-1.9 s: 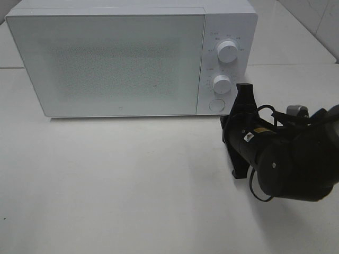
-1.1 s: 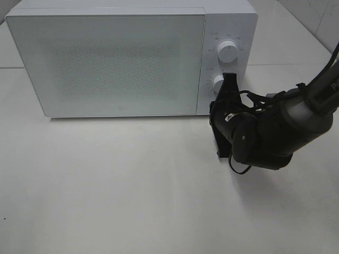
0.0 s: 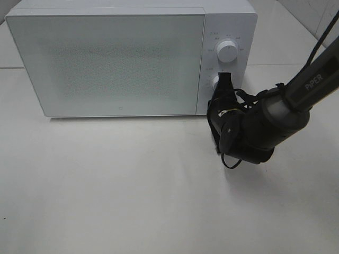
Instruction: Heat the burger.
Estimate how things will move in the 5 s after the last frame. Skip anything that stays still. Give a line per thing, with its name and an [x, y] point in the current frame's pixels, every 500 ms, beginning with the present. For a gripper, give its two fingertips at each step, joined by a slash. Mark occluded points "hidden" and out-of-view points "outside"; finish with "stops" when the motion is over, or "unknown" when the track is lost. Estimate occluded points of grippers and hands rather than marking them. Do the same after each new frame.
white microwave door: [112, 65] [108, 86] [77, 113] [67, 121] stops
right gripper: [215, 103]/[215, 107] [215, 102]/[215, 106] [215, 102]/[215, 106] [215, 102]/[215, 106] [213, 97]/[213, 101] [224, 109]/[224, 113] [216, 119]/[222, 128] [209, 130]/[220, 142] [211, 137]/[235, 154] [229, 141]/[275, 160] [226, 137]/[270, 152]

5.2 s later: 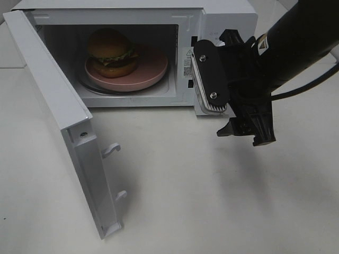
right gripper: [218, 133]/[256, 144] [199, 110]/[230, 119] [179, 99]/[204, 108] [158, 99]/[179, 107] [144, 103]/[159, 111] [136, 91]/[144, 105] [139, 83]/[140, 98] [143, 83]/[142, 94] [145, 83]/[145, 92] [147, 83]/[147, 89] [149, 84]/[149, 88]

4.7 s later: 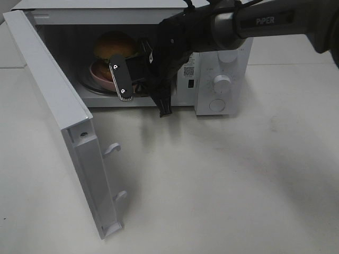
pink plate: [131, 70] [129, 71] [129, 77] [147, 95] [180, 115] [212, 121] [245, 120] [294, 117] [332, 113] [338, 108] hidden
burger: [118, 56] [114, 57] [110, 63] [127, 82] [160, 98] [190, 100] [220, 94] [270, 86] [319, 81] [338, 77] hidden
right gripper: [148, 84]/[148, 88] [150, 85]/[150, 89] [156, 91]/[156, 95] [174, 110]/[174, 115] [207, 134]/[207, 139] [235, 150]/[237, 159] [267, 153]/[272, 166] [312, 150]/[315, 165] outside outside [338, 172]/[338, 183]

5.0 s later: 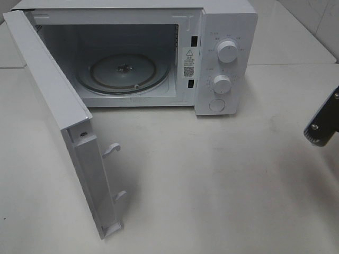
right gripper: [338, 172]/[338, 183] [338, 183]/[338, 192] [336, 186]/[332, 196] [333, 190]/[325, 200] [320, 175]/[302, 188] [314, 166]/[305, 181] [321, 162]/[322, 176] outside outside outside outside

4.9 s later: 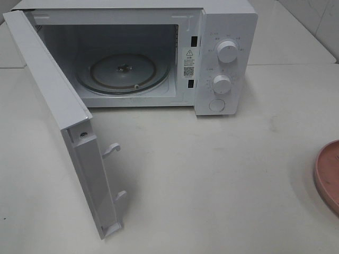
white microwave door: [67, 121] [67, 121] [67, 121] [67, 121] [67, 121] [67, 121] [67, 121] [67, 121] [76, 114] [87, 106] [99, 95]

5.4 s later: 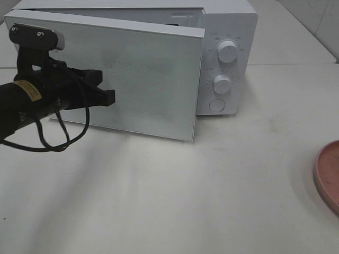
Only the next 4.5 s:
white microwave door: [111, 75] [112, 68] [112, 66] stops
left gripper: [97, 75]/[101, 76] [129, 62]/[133, 63] [147, 61]/[151, 62] [161, 83]/[166, 85] [174, 110]/[181, 114] [157, 121]/[165, 125] [33, 153]/[79, 156] outside outside outside

